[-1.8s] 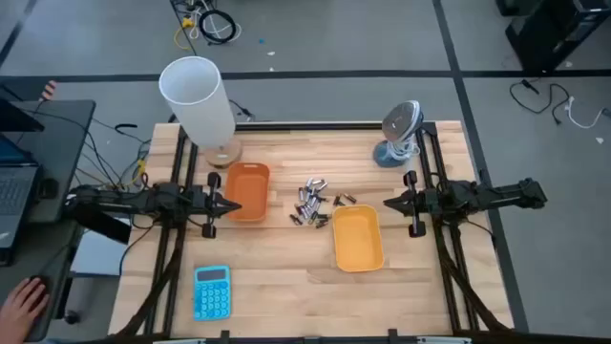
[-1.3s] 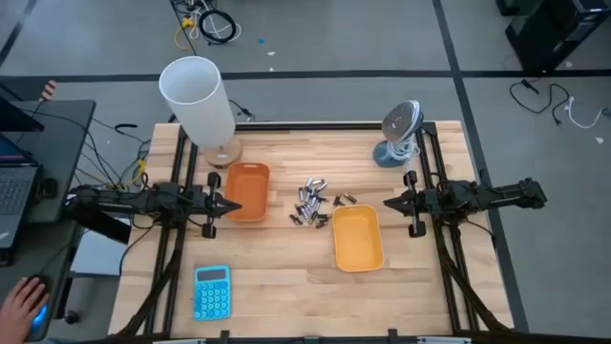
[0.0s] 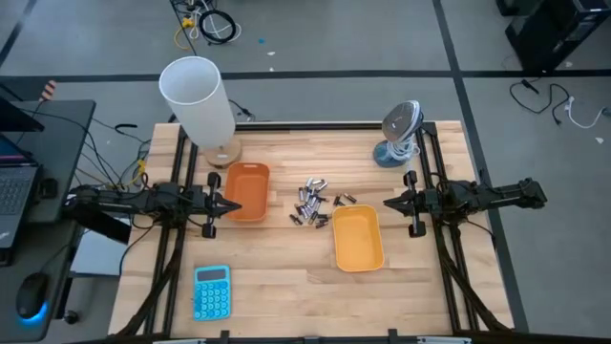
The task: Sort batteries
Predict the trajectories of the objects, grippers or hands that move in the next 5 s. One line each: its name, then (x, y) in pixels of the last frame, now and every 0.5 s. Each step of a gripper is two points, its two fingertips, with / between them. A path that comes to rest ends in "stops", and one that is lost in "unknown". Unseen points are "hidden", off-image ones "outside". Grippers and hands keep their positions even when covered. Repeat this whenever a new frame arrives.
robot's left gripper: (241, 207)/(241, 208) (241, 207)/(241, 208) (238, 203)/(238, 204) (235, 201)/(235, 201) (229, 212)/(228, 213) (234, 212)/(234, 212) (251, 202)/(251, 203) (278, 195)/(278, 195) (290, 202)/(290, 202) (295, 211)/(295, 212) (301, 210)/(301, 210)
robot's right gripper: (384, 203)/(384, 203) (384, 203)/(384, 203) (384, 203)/(384, 203) (392, 198)/(392, 198) (395, 196)/(395, 196) (397, 194)/(397, 194) (400, 184)/(400, 184) (383, 172)/(383, 172) stops

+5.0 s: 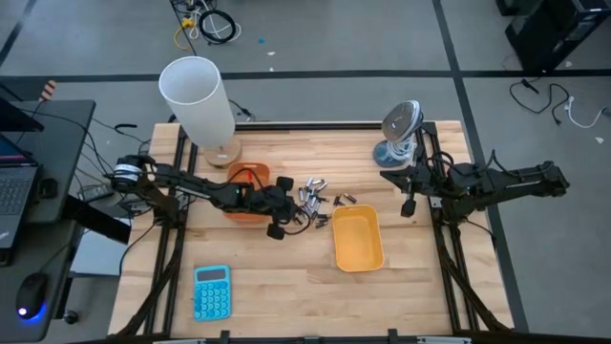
robot's left gripper: (301, 210)/(301, 210) (305, 195)/(305, 195) (304, 207)/(303, 208) (307, 210)/(307, 210) (306, 210)/(306, 210) (303, 209)/(303, 210) (303, 209)/(303, 211) (303, 208)/(303, 211) stops

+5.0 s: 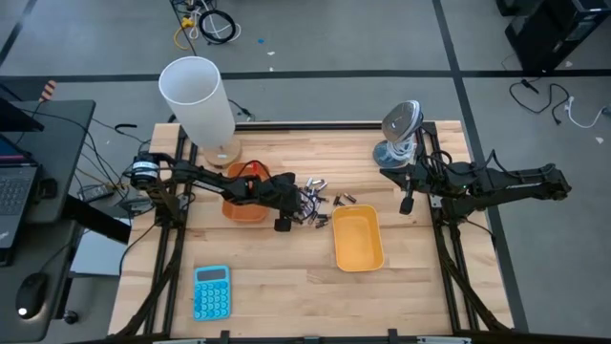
black and copper battery: (296, 220) (296, 220) (296, 220) (296, 220) (295, 222) (289, 231) (277, 243) (269, 252) stops
black and copper battery: (298, 219) (298, 219) (298, 219) (298, 219) (297, 221) (291, 230) (284, 240) (279, 246) stops
silver battery: (316, 206) (316, 206) (316, 206) (316, 206) (318, 207) (327, 208) stops
robot's left gripper: (304, 204)/(304, 210) (307, 209)/(306, 216) (307, 213)/(306, 219) (310, 213)/(309, 219) (305, 208)/(303, 214) (301, 211)/(300, 217) (301, 211)/(300, 215) (301, 211)/(301, 214) (304, 210)/(303, 213) (306, 210)/(305, 213) (289, 204)/(289, 207)

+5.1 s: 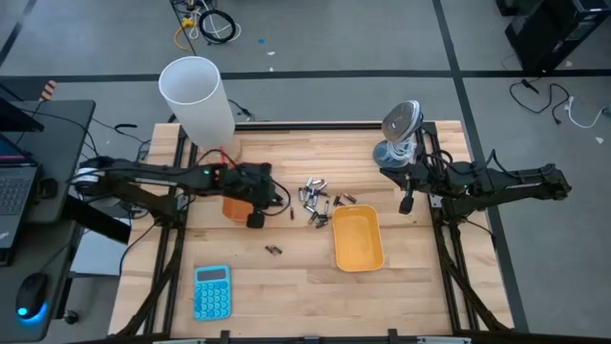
robot's left gripper: (282, 200)/(282, 202) (254, 178)/(254, 181) (245, 180)/(246, 182) (241, 185)/(243, 186) (242, 185)/(243, 186) (242, 188)/(244, 190) (245, 192)/(246, 194) (252, 193)/(253, 196) stops

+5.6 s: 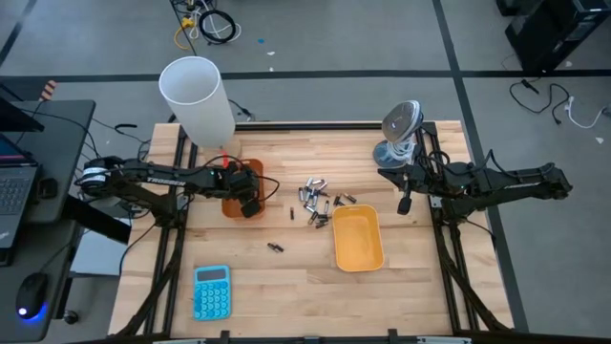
robot's left gripper: (251, 188)/(253, 192) (251, 188)/(253, 192) (251, 188)/(254, 192) (255, 189)/(258, 195) (262, 188)/(265, 195) (260, 203)/(261, 209) (257, 214)/(258, 219) (262, 208)/(263, 212) (275, 197)/(275, 202) (298, 181)/(299, 186) (304, 185)/(305, 190)

